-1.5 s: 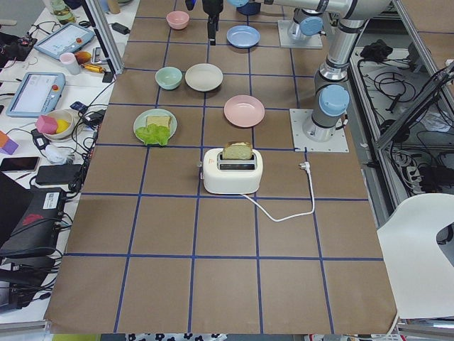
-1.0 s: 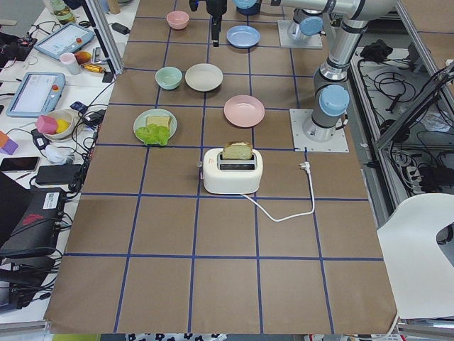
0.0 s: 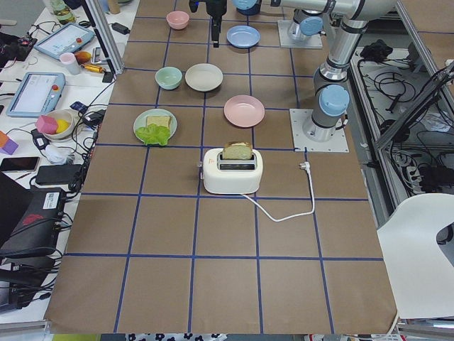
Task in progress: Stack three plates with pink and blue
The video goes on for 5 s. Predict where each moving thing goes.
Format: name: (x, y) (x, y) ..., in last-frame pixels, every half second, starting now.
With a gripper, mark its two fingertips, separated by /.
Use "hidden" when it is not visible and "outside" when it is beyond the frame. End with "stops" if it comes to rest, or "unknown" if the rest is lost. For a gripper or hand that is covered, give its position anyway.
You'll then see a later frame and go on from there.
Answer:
pink plate: (244, 111) (244, 111) (244, 111) (244, 111) (244, 111) (244, 111) (244, 111) (244, 112) (239, 109) (222, 93) (205, 77)
right gripper: (216, 48)/(216, 45) (216, 48)/(216, 45) (216, 48)/(216, 45) (216, 48)/(216, 45) (222, 63)/(222, 60) (231, 85)/(231, 82) (239, 102)/(239, 99) (242, 101)/(242, 99) (239, 95)/(239, 94) (222, 78)/(222, 76) (205, 60)/(205, 59)

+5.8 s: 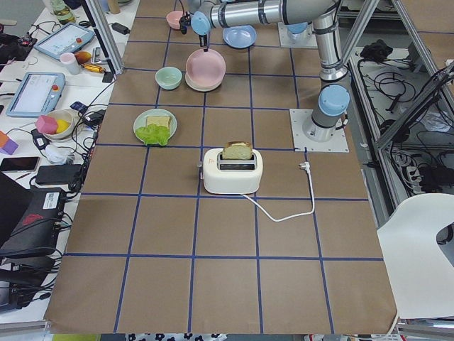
pink plate: (206, 67) (205, 71) (205, 74) stops
blue plate: (239, 35) hidden hidden hidden (206, 20) (197, 56) (200, 63) (203, 71) (204, 75) stops
right gripper: (206, 52)/(206, 50) (205, 56)/(205, 54) (205, 56)/(205, 54) (206, 50)/(206, 47) (208, 45)/(208, 42) (217, 48)/(217, 45) stops
left gripper: (240, 27)/(240, 26) (229, 15)/(230, 13) (221, 6)/(222, 5) (215, 6)/(216, 5) (210, 11)/(211, 9) (204, 45)/(205, 44) (205, 51)/(207, 49) (207, 56)/(208, 54) (200, 48)/(202, 45) (193, 37)/(195, 34) outside

